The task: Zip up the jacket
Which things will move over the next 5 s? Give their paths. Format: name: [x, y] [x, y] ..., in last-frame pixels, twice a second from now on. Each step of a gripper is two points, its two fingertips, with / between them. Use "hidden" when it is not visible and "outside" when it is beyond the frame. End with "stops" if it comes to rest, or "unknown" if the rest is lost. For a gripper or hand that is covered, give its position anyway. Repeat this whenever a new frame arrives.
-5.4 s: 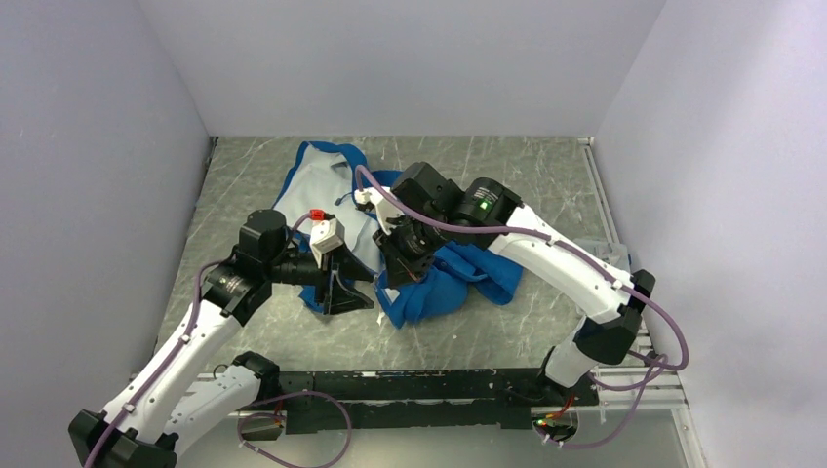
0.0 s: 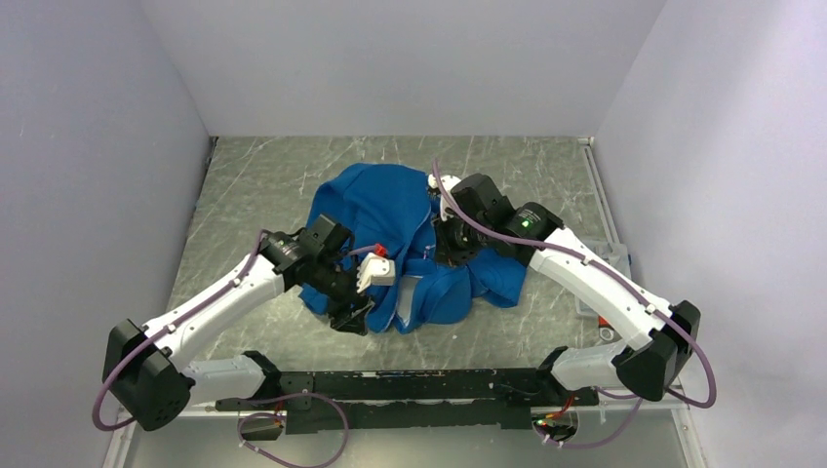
robot's left gripper: [366, 308]/[366, 332] [375, 300]/[366, 329] [376, 304]/[367, 328] [382, 301]/[373, 322] [389, 310]/[379, 328] [390, 321]/[386, 328] [398, 311]/[387, 327] [390, 316]/[377, 333] [395, 308]/[381, 325] [398, 312]/[384, 328] [396, 315]/[385, 326]
robot's right gripper: [436, 259]/[437, 258] [441, 269]/[442, 269] [439, 274]/[440, 274] [438, 277]/[439, 276] [438, 277]/[439, 277] [439, 277]/[440, 276] [442, 276]/[443, 276] stops

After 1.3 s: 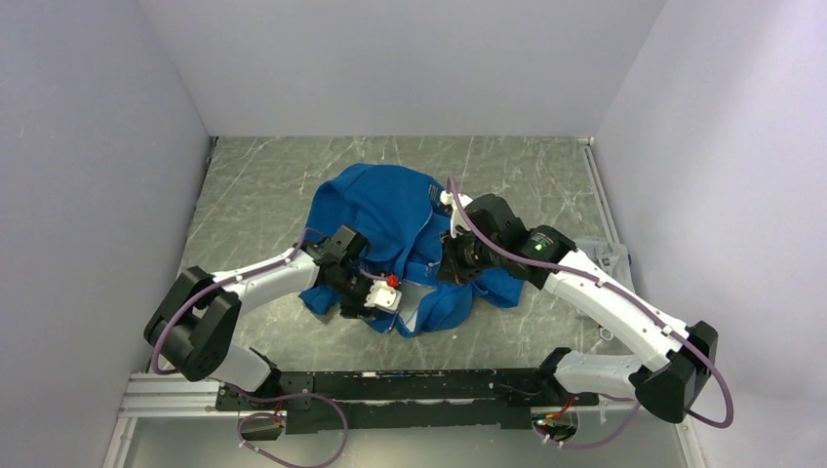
robot's left gripper: [381, 298]/[372, 320] [386, 305]/[375, 328] [389, 316]/[381, 329] [396, 315]/[387, 327] [391, 316]/[378, 333] [394, 312]/[381, 329] [396, 311]/[381, 328] [397, 313]/[383, 328] [398, 314]/[391, 322] [397, 313]/[397, 313] [368, 246]/[368, 246]

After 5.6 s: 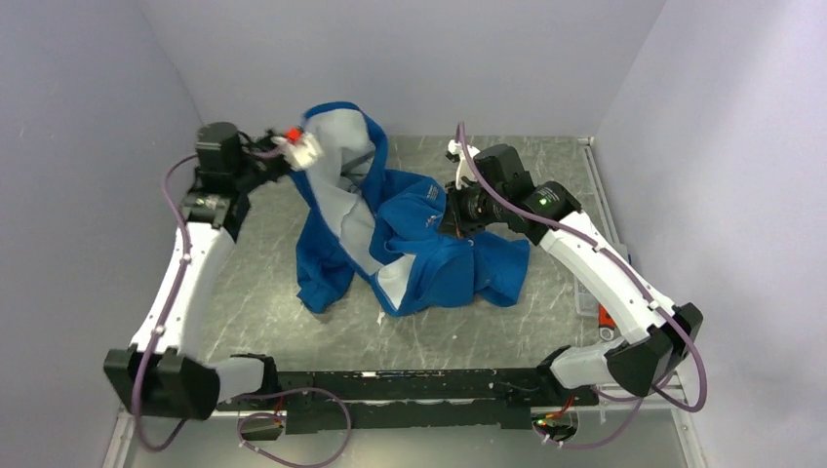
blue jacket: [397, 226] [406, 244] [389, 235] [395, 237] [400, 241] stops
robot's left gripper: [298, 140]/[298, 140] [398, 225]/[398, 225] [232, 158]/[232, 158] [284, 172]/[284, 172] [364, 228]/[364, 228] [371, 231]/[371, 231] [369, 247]/[369, 247] [370, 250]/[370, 250] [369, 259]/[369, 259] stops
robot's right gripper: [439, 230]/[440, 230] [426, 253]/[427, 252] [423, 253]/[424, 252] [435, 254]/[436, 253] [418, 270]/[418, 269] [405, 265]/[405, 264] [399, 267]/[400, 266] [398, 271]/[398, 271] [397, 276]/[397, 275] stops

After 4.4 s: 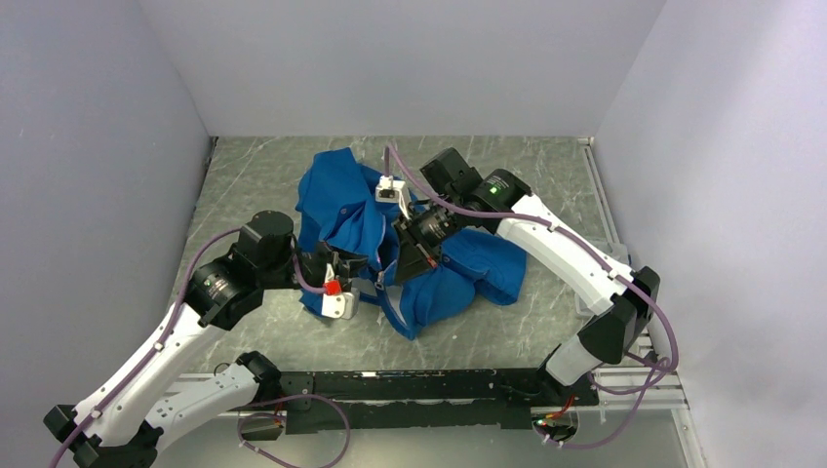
robot's left gripper: [369, 260]/[369, 260] [367, 262]/[367, 262] [366, 265]/[366, 265] [366, 270]/[366, 270] [366, 276]/[366, 276] [362, 284]/[362, 284] [368, 276]/[368, 276] stops
robot's right gripper: [394, 281]/[395, 280] [393, 279]/[393, 278] [391, 281]/[391, 280] [391, 282]/[392, 281] [387, 293]/[388, 292] [395, 284]/[395, 283] [399, 305]/[399, 304] stops

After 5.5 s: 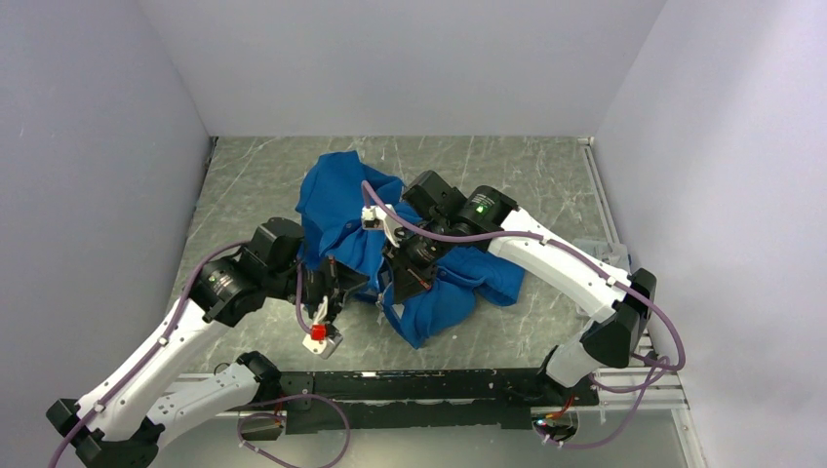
robot's left gripper: [368, 282]/[368, 282] [368, 282]/[368, 282] [368, 285]/[368, 285] [367, 290]/[367, 290] [365, 296]/[365, 296] [361, 318]/[361, 318] [374, 336]/[363, 343] [386, 334]/[369, 347] [385, 337]/[369, 351] [381, 337]/[372, 345] [387, 330]/[372, 344]
robot's right gripper: [395, 299]/[395, 298] [394, 298]/[394, 297] [395, 297]/[395, 296] [391, 305]/[391, 304] [388, 309]/[389, 308] [420, 294]/[421, 294] [440, 248]/[441, 247] [435, 250]/[436, 249] stops

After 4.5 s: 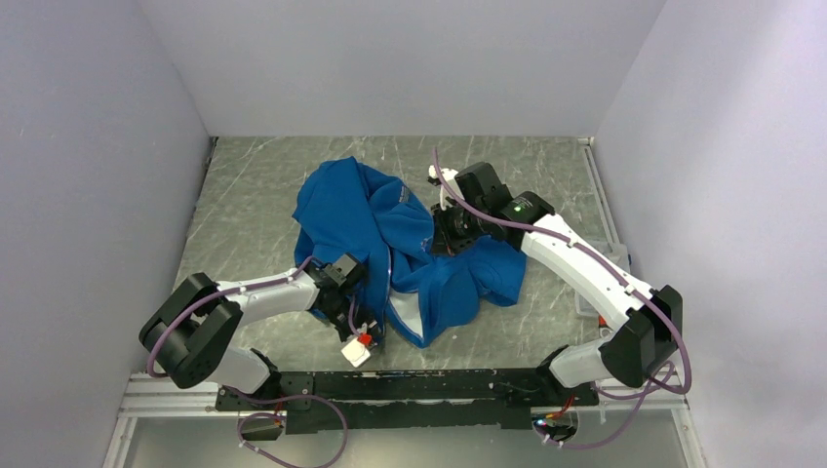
robot's left gripper: [382, 337]/[373, 345] [386, 330]/[372, 344] [377, 328]/[364, 342] [375, 329]/[360, 345] [370, 336]/[361, 346] [369, 335]/[368, 337] [382, 286]/[382, 287] [343, 161]/[343, 162] [336, 217]/[336, 218] [342, 239]/[342, 239] [350, 240]/[350, 240]
robot's right gripper: [433, 250]/[433, 250] [431, 253]/[431, 252] [430, 254]/[431, 253] [430, 254]/[431, 253] [430, 254]/[431, 253] [429, 253]/[430, 253] [432, 252]/[433, 251] [436, 160]/[437, 160] [397, 267]/[397, 266] [401, 286]/[401, 285] [383, 276]/[383, 275]

